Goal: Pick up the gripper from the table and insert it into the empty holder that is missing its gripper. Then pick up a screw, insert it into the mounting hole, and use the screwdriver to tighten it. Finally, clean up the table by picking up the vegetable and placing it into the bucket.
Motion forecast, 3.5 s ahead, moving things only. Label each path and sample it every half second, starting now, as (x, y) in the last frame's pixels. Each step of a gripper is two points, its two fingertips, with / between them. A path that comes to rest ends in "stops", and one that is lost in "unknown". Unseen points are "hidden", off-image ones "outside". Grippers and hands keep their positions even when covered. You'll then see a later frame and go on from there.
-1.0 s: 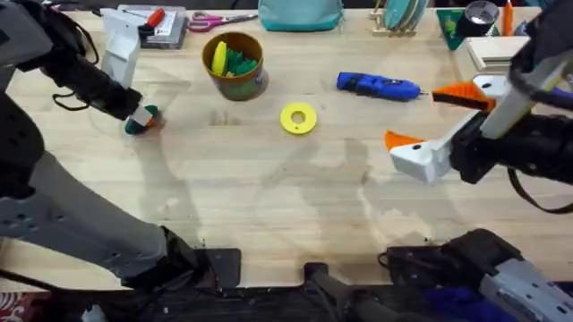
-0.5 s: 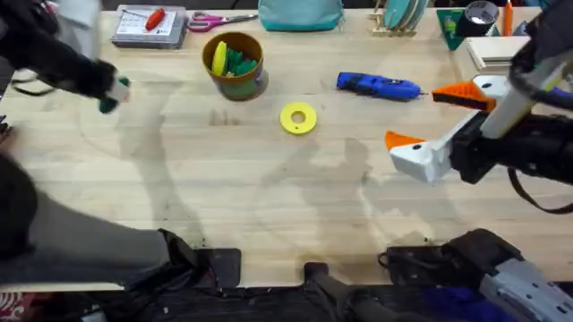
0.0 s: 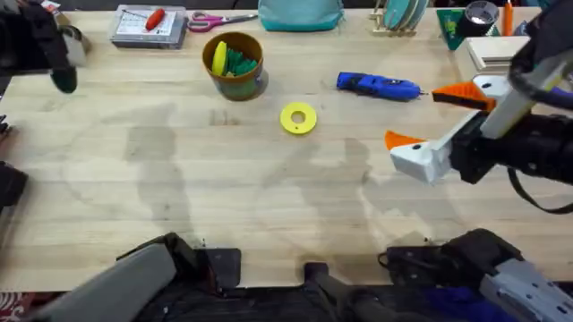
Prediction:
dark green toy cucumber: (64, 70) (149, 52) (203, 33) (227, 28) (237, 56) (241, 59) stops
left gripper: (78, 67)/(58, 63) (160, 50)/(141, 47) (213, 34)/(196, 31) (236, 27)/(219, 25) (250, 55)/(224, 52) (261, 54)/(204, 49) (245, 35)/(178, 33) (235, 24)/(163, 23)

